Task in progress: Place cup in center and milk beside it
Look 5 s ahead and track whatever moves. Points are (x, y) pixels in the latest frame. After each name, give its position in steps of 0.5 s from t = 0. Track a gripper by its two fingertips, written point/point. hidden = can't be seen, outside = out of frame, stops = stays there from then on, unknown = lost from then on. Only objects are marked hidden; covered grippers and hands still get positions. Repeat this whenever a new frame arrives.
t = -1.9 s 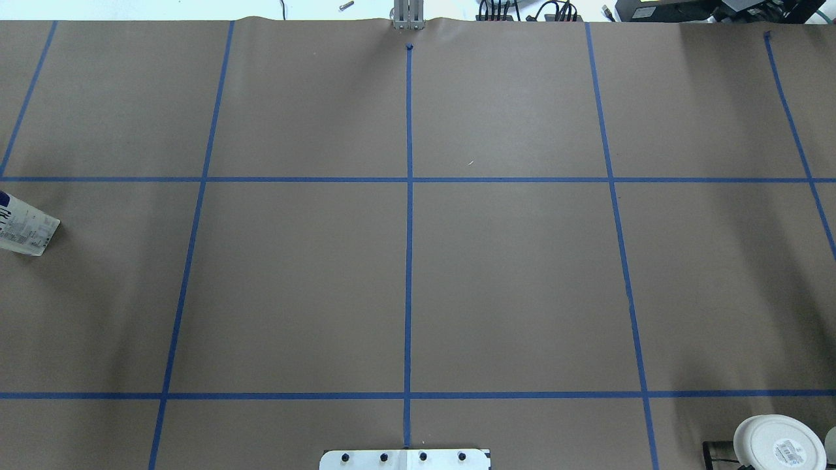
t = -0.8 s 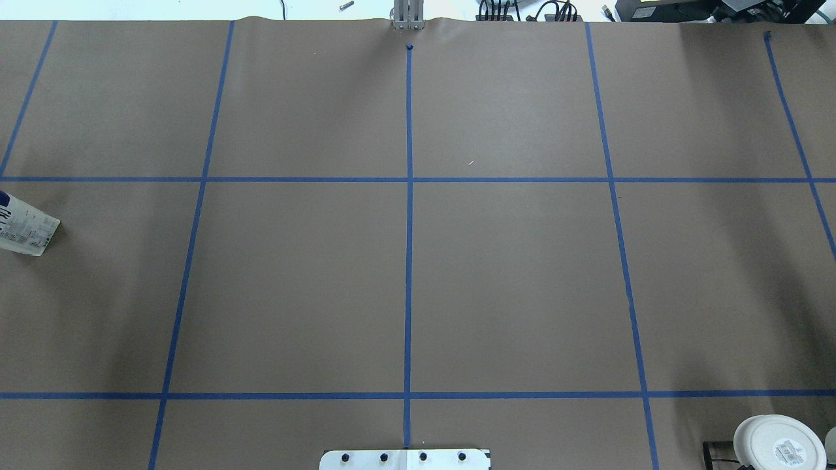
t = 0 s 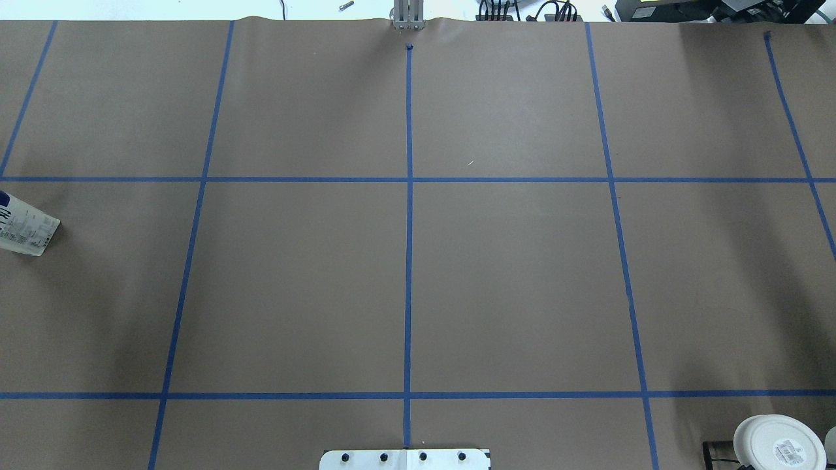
white mug: hidden hidden hidden hidden hidden (835, 232) (736, 142) (563, 161) (457, 215) (413, 248) (413, 249)
robot's right gripper: outside outside outside outside outside outside (742, 134)/(744, 134) (538, 146)/(540, 146) (429, 216)/(431, 216) (395, 247)/(397, 248) (380, 239)/(401, 241)

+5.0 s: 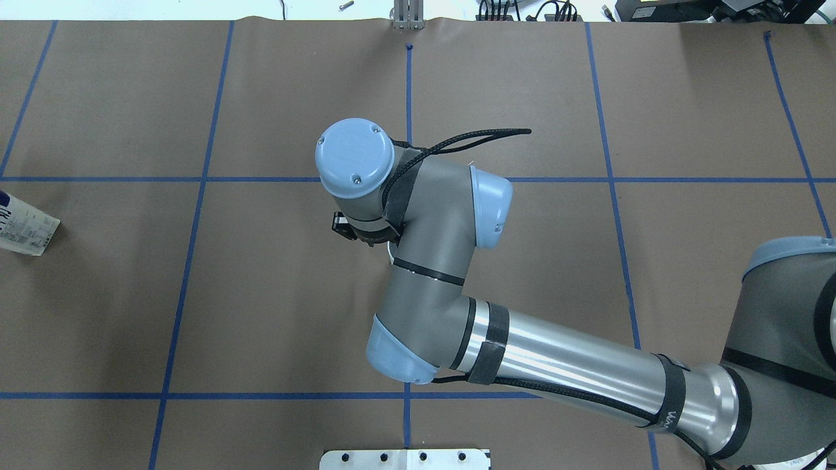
blue and white milk carton: (16, 222) (16, 222) (16, 222) (16, 222) (16, 222) (16, 222) (16, 222) (16, 222) (16, 221) (16, 220) (31, 204)
robot's right gripper: (380, 239)/(402, 241) (387, 165)/(442, 169) (544, 71)/(598, 65) (749, 55)/(804, 43) outside outside outside stops

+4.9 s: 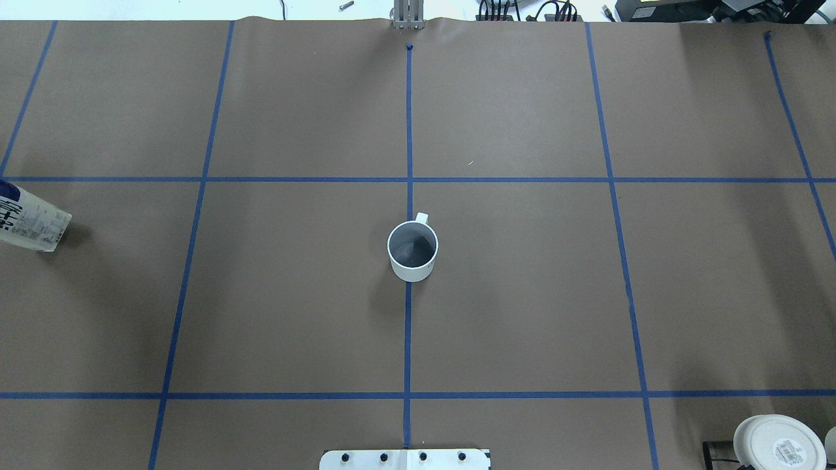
blue and white milk carton: (21, 214) (60, 175) (202, 187) (317, 218) (349, 239) (356, 243) stops
robot's left gripper: outside (15, 149)/(37, 150) (179, 149)/(203, 146) (303, 192)/(329, 188) (334, 217)/(360, 215) (340, 222)/(366, 220) (343, 223)/(368, 221) (322, 215)/(377, 211) (250, 166)/(311, 169) (39, 113)/(97, 132) outside

